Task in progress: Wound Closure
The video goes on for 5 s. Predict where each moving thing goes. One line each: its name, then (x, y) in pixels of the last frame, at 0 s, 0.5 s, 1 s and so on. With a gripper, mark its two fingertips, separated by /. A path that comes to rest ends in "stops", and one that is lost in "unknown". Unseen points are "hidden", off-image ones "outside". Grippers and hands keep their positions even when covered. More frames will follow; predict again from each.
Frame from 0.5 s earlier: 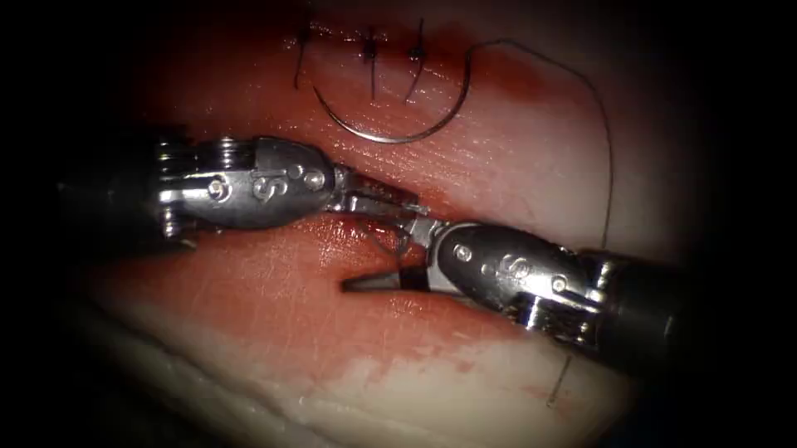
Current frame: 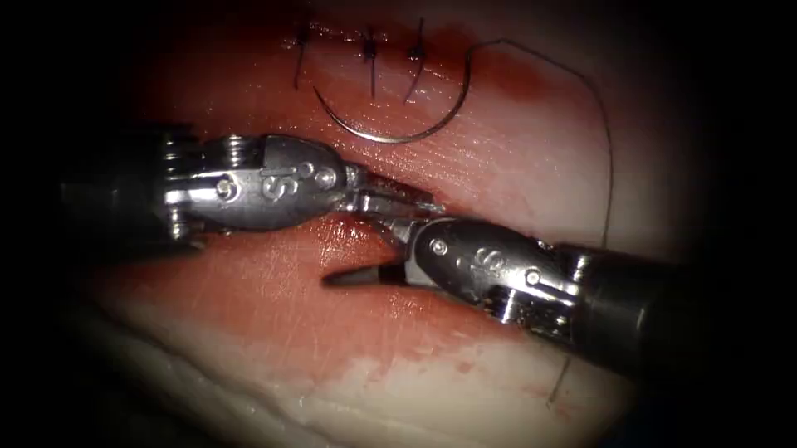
short grey suture piece: (406, 212) (406, 211) (406, 210) (397, 202) (394, 199) (373, 185) (339, 162) (306, 139) (274, 129) (251, 135) (239, 161)
left gripper: (433, 198)/(428, 214) (433, 198)/(428, 215) (433, 199)/(428, 217) (424, 187)/(420, 204) (423, 182)/(419, 201) (407, 173)/(403, 191) (377, 155)/(373, 174) (347, 138)/(343, 157) (318, 124)/(316, 142) (285, 114)/(284, 151) (247, 109)/(243, 197)
right gripper: (345, 203)/(323, 280) (336, 214)/(323, 261) (326, 225)/(323, 243) (345, 207)/(329, 267) (335, 194)/(311, 270) (347, 189)/(321, 267) (385, 187)/(360, 267) (423, 185)/(398, 267) (459, 189)/(434, 274) (481, 193)/(456, 279) (485, 193)/(461, 279)

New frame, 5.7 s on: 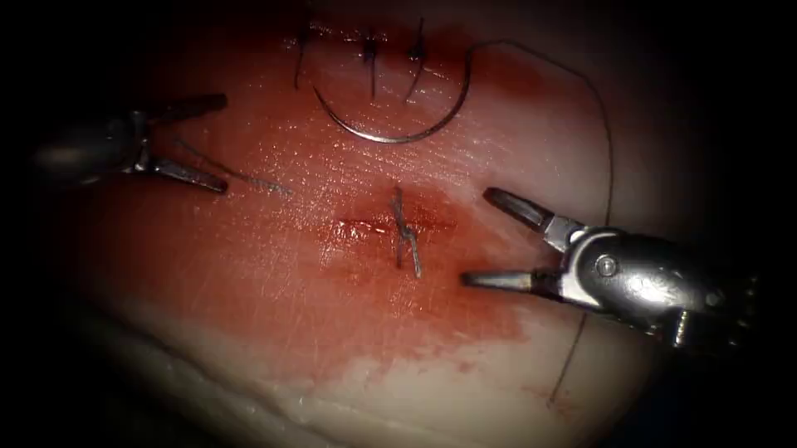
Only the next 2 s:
left gripper: (225, 100)/(225, 188) (301, 179)/(290, 295) (309, 185)/(296, 298) (301, 178)/(292, 279) (301, 184)/(295, 276)
right gripper: (484, 193)/(461, 279) (507, 189)/(481, 281) (546, 188)/(520, 284) stops

